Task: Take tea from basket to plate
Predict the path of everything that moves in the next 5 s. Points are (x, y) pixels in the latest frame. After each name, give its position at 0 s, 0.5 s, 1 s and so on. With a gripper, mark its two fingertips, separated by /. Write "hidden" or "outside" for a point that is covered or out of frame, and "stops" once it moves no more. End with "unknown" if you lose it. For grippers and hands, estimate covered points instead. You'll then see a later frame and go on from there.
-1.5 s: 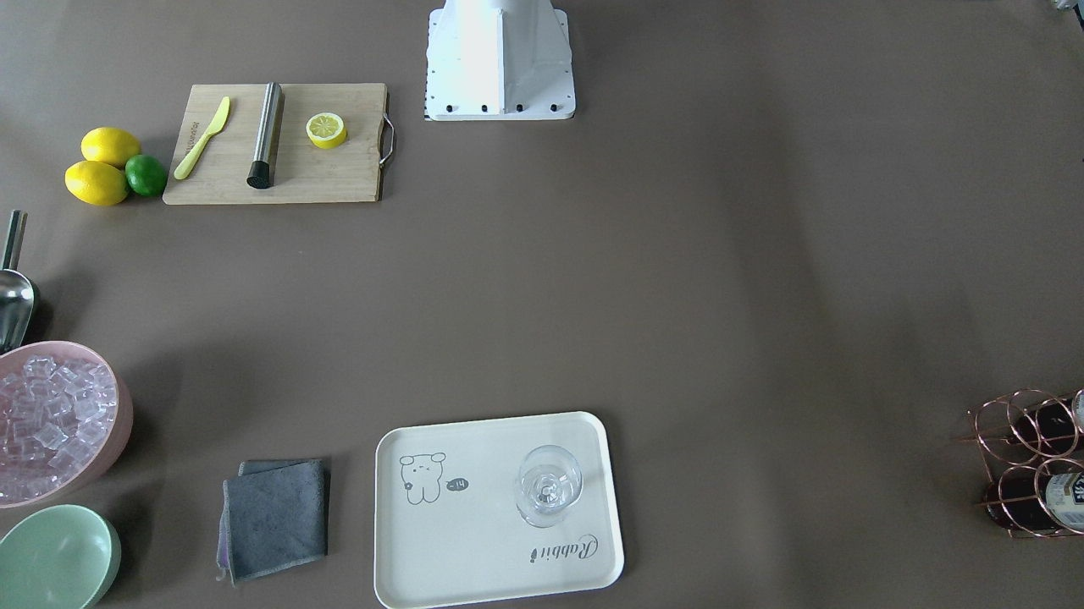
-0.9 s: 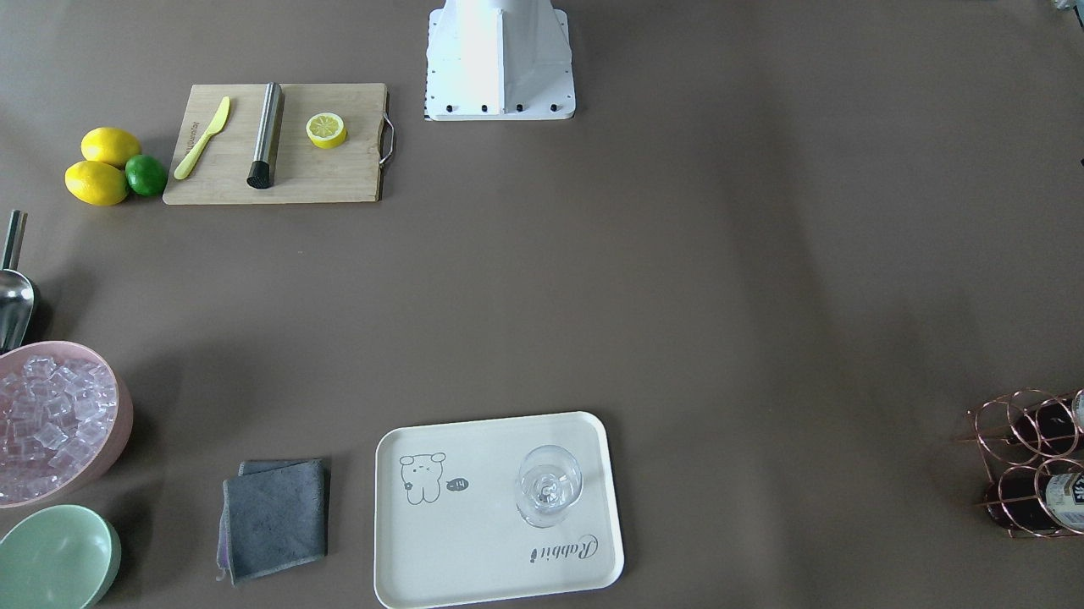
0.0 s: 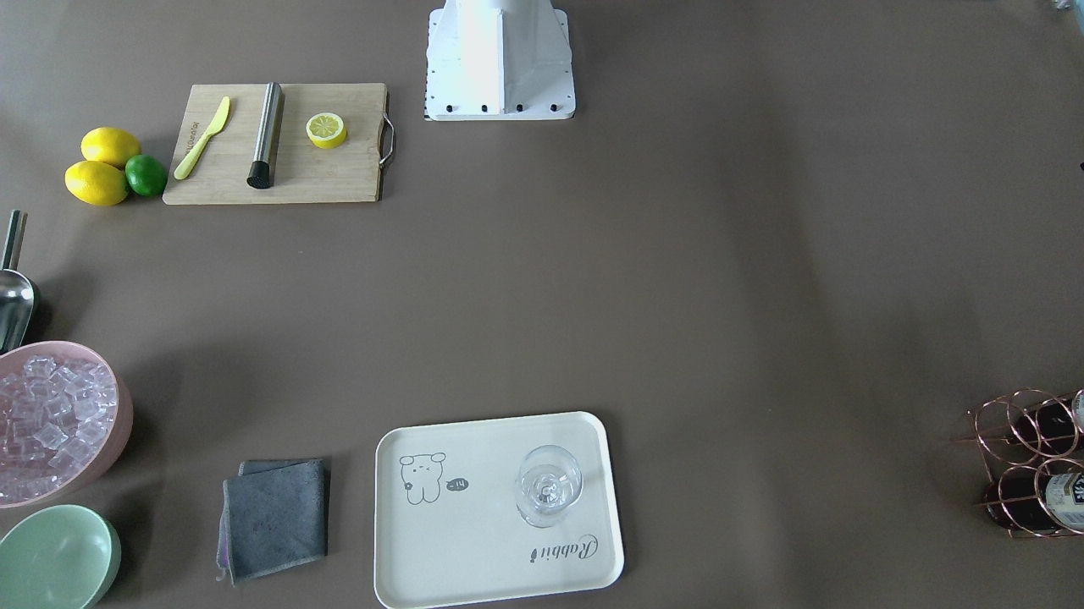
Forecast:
robot's left gripper: outside outside outside outside/(1082, 170) outside/(1082, 171) outside outside outside outside outside outside
robot's right gripper: outside outside outside outside outside (45, 277)/outside (167, 270)/(107, 320) (244, 252)/(197, 309) (277, 242)/(237, 304) (292, 248)/(255, 312) (299, 259)/(262, 323)

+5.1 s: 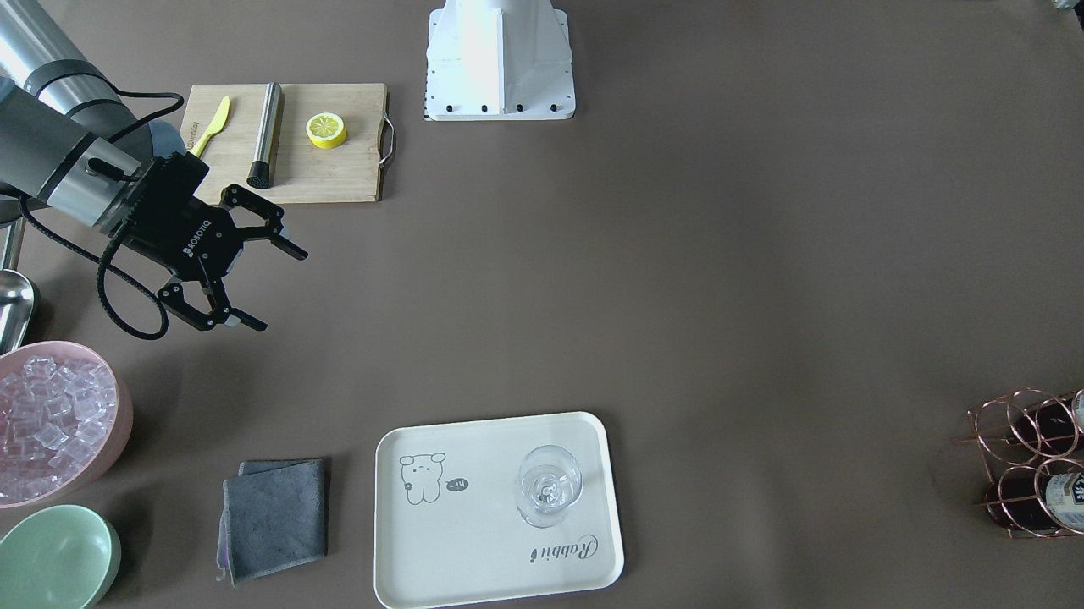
copper wire basket: (1050, 464) (1050, 464) (1050, 464) (966, 402) (867, 330) (768, 259) (652, 238) (536, 224) (516, 244) (498, 261) (498, 261)
tea bottle with white cap: (1054, 499) (1054, 499) (1054, 499) (949, 435) (826, 360) (704, 284) (585, 264) (469, 251) (448, 262) (430, 272) (430, 272)
tea bottle with white cap: (1067, 421) (1067, 421) (1067, 421) (980, 361) (878, 290) (777, 220) (656, 202) (536, 190) (515, 208) (496, 223) (496, 223)
tea bottle with white cap: hidden hidden hidden hidden hidden (833, 294) (722, 277) (602, 259) (579, 271) (559, 281) (559, 281)
robot's left gripper: outside outside outside outside outside (890, 175)/(900, 190) (608, 158)/(609, 172) (510, 172)/(510, 186) (497, 175)/(497, 188) stops
robot's right gripper: (301, 260)/(263, 325) (328, 248)/(293, 313) (365, 205)/(338, 273) (372, 193)/(348, 261) (370, 193)/(346, 260) (370, 191)/(346, 259) (369, 193)/(344, 261) (367, 195)/(341, 263) (368, 195)/(341, 262) (378, 194)/(354, 261) (418, 185)/(398, 249)

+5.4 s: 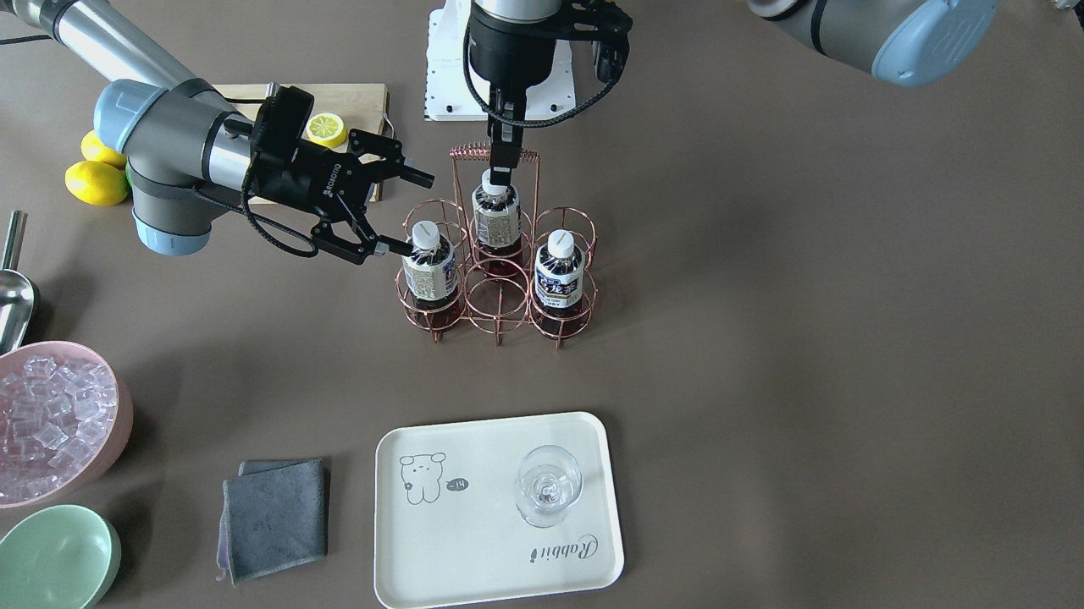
copper wire basket: (498, 261) (498, 261) (498, 261) (498, 261) (498, 261) (498, 261) (499, 262) (500, 262) (498, 259) (545, 253) (594, 246)
tea bottle with white cap: (430, 272) (430, 272) (430, 272) (430, 272) (430, 272) (429, 273) (425, 274) (421, 275) (386, 251) (410, 314) (437, 379)
tea bottle with white cap: (496, 223) (496, 223) (496, 223) (496, 223) (496, 223) (496, 224) (496, 224) (496, 225) (496, 220) (545, 215) (595, 210)
tea bottle with white cap: (559, 281) (559, 281) (559, 281) (559, 281) (559, 281) (560, 281) (562, 281) (564, 281) (561, 279) (610, 279) (661, 279)
robot's left gripper: (499, 177)/(498, 190) (500, 177)/(499, 190) (500, 176)/(499, 189) (502, 178)/(502, 191) (503, 178)/(502, 192) (503, 178)/(503, 191) (503, 178)/(503, 191) (503, 177)/(503, 191) (503, 175)/(503, 188) (530, 168)/(531, 182) (619, 166)/(620, 179)
robot's right gripper: (431, 185)/(412, 248) (436, 194)/(415, 253) (438, 208)/(416, 264) (443, 218)/(429, 256) (443, 224)/(432, 253) (440, 230)/(432, 251) (430, 234)/(422, 255) (423, 218)/(413, 241) (390, 195)/(377, 223) (354, 232)/(337, 262) (434, 335)/(416, 365)

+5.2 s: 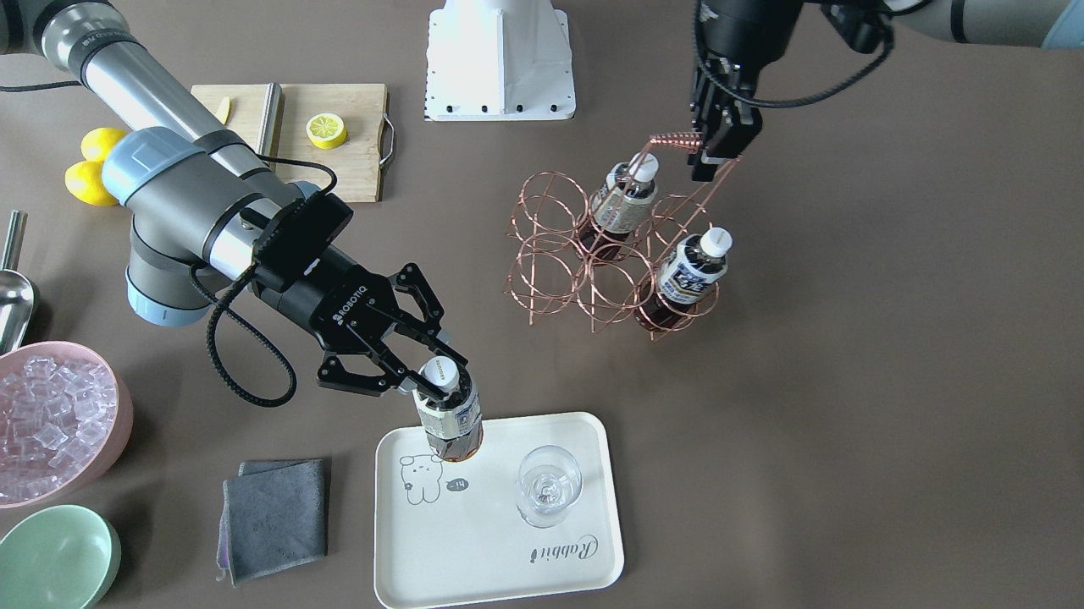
copper wire basket: (616, 244) (763, 283) (888, 367) (1002, 476) (1025, 498) stops
tea bottle with white cap: (449, 409) (432, 441) (420, 464) (410, 482) (419, 478) (433, 468) (443, 462) stops
tea bottle with white cap: (618, 208) (760, 240) (891, 318) (1018, 421) (1046, 445) stops
tea bottle with white cap: (684, 279) (844, 304) hidden hidden hidden hidden hidden hidden hidden hidden hidden
robot's left gripper: (709, 174)/(713, 187) (982, 224)/(994, 240) outside outside outside outside outside outside outside outside outside
robot's right gripper: (461, 358)/(442, 386) (439, 416)/(419, 440) (419, 447)/(396, 472) (413, 463)/(388, 486) (435, 447)/(411, 470) (444, 437)/(421, 460) (449, 428)/(423, 455) (474, 386)/(414, 447) (449, 370)/(391, 437) (407, 330)/(361, 402) (290, 343)/(238, 403)

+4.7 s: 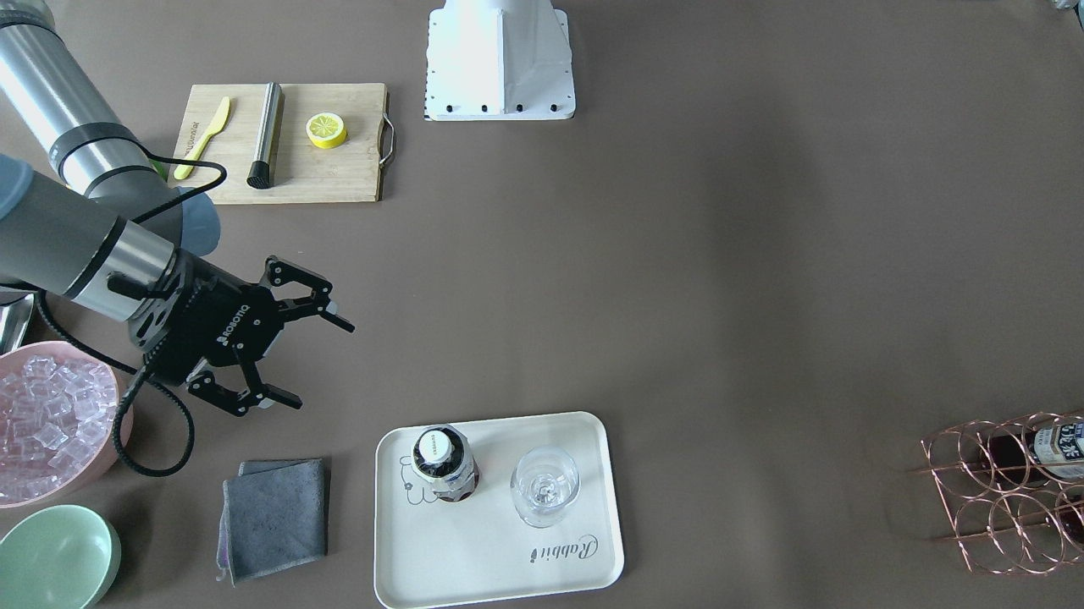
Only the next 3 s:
robot's right gripper: (378, 326)/(333, 397) (245, 334)/(188, 379) (123, 262)/(55, 284) outside outside outside outside

